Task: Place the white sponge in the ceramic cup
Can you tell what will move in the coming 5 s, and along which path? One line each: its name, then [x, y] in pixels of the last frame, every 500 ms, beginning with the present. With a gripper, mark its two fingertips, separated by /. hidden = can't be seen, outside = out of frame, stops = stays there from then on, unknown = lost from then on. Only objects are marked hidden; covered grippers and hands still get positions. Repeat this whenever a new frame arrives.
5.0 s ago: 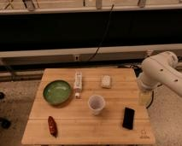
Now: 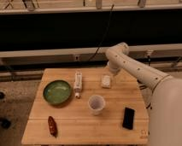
robot's right gripper: [116, 84]/[105, 72] [115, 86]/[103, 74] [113, 87]/[101, 77] [113, 87]/[101, 78] [113, 88]/[100, 78] [113, 88]/[100, 79] [113, 88]/[100, 80] [113, 88]/[100, 80] stops

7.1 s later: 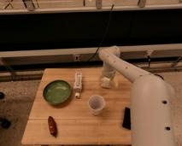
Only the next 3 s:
robot's right gripper: [115, 89]/[100, 82] [115, 89]/[100, 82] [114, 87]/[99, 81] [113, 86]/[99, 81] [110, 86]/[103, 83] [107, 84]/[106, 84] [108, 83]/[107, 83]

